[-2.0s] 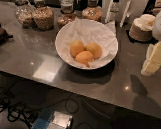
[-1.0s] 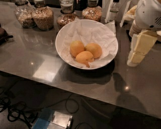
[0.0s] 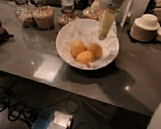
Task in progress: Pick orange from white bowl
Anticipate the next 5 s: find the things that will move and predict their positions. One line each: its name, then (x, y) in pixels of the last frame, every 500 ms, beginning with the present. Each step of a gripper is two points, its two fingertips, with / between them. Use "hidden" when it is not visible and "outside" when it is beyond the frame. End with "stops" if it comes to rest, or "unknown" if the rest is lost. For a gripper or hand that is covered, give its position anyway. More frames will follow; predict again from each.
robot gripper: (101, 39)/(92, 8) (99, 36)/(94, 12) (98, 35)/(95, 10) (98, 35)/(94, 9) (98, 36)/(93, 9) (99, 37)/(92, 10) (96, 40)/(84, 13) (91, 42)/(80, 17) (88, 41)/(80, 19) (86, 39)/(81, 24) (89, 42)/(83, 24)

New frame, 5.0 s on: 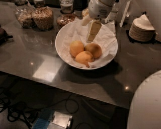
robot gripper: (89, 42)/(83, 24) (89, 43)/(83, 23) (89, 45)/(85, 29) (92, 53)/(88, 37) (94, 57)/(90, 40) (93, 54)/(88, 38) (95, 53)/(90, 37) (96, 56)/(90, 40) (96, 59)/(91, 42) (96, 61)/(91, 44) (95, 60)/(90, 44)

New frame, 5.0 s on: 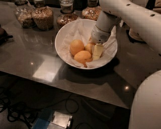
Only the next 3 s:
orange: (93, 50) (94, 51) (94, 51) (95, 47) (99, 38) (102, 32) (101, 34)
orange: (77, 48) (78, 47) (78, 47) (82, 47) (89, 49) stops
robot gripper: (95, 60)/(90, 44) (93, 60)/(90, 46) (93, 60)/(90, 46) (93, 56)/(92, 40) (96, 49)/(95, 30) (98, 46)/(97, 20) (96, 51)/(95, 20)

